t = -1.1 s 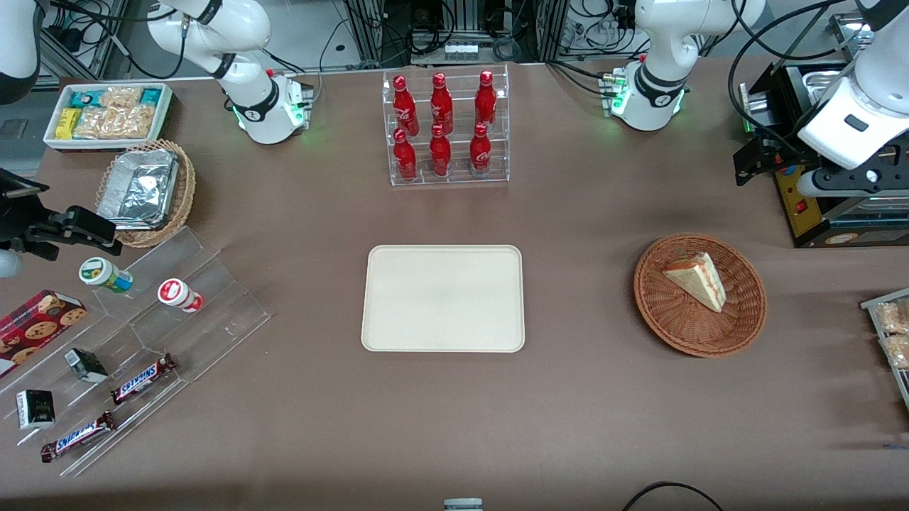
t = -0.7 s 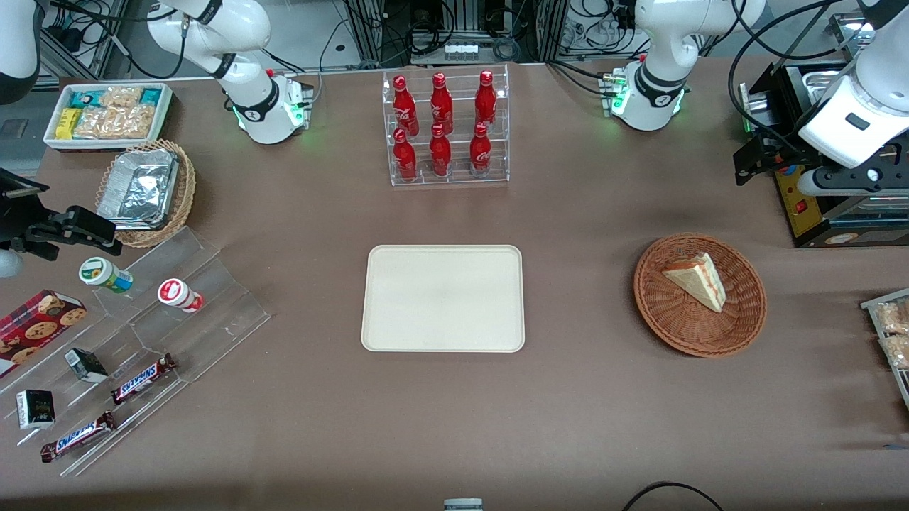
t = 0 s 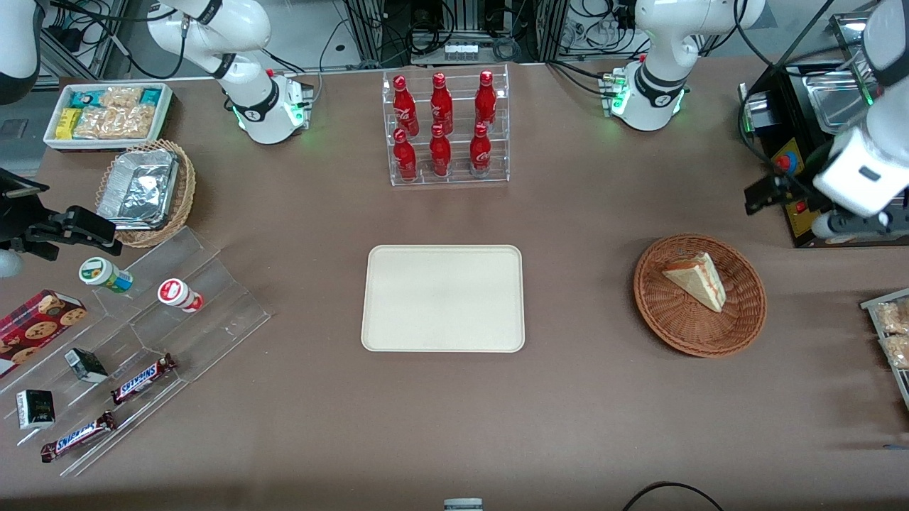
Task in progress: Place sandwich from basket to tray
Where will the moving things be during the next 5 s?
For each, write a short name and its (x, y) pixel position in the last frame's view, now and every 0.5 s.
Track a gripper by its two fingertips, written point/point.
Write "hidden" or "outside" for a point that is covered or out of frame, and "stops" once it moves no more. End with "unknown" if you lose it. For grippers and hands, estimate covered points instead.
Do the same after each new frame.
triangular sandwich: (697, 281) (697, 281) (697, 281) (697, 281) (697, 281) (697, 281) (701, 284) (681, 294) (596, 304) (512, 302) (487, 303)
gripper: (750, 210)/(807, 206) (753, 252)/(801, 242) (731, 272)/(766, 251) (713, 285)/(741, 260) (696, 300)/(718, 273) (685, 298)/(705, 271) (691, 284)/(701, 272) (687, 304)/(698, 294) (592, 307)/(606, 300) (494, 294)/(509, 293) (482, 295)/(498, 296)

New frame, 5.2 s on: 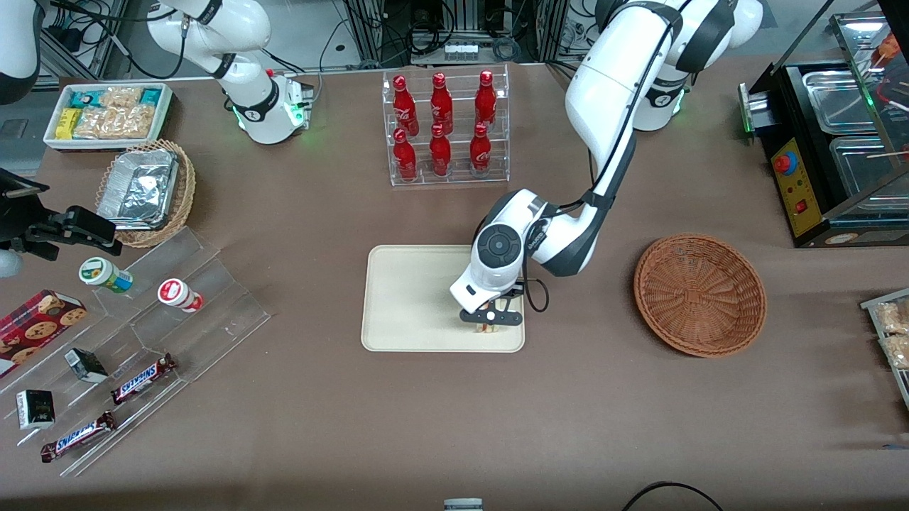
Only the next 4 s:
gripper: (481, 296)/(498, 297) (479, 297)/(496, 298) (478, 305)/(508, 304) (542, 309)/(586, 298) (667, 302)/(710, 282) (706, 255)/(757, 243) (740, 211)/(797, 206) (729, 212)/(786, 209) (729, 204)/(788, 205)

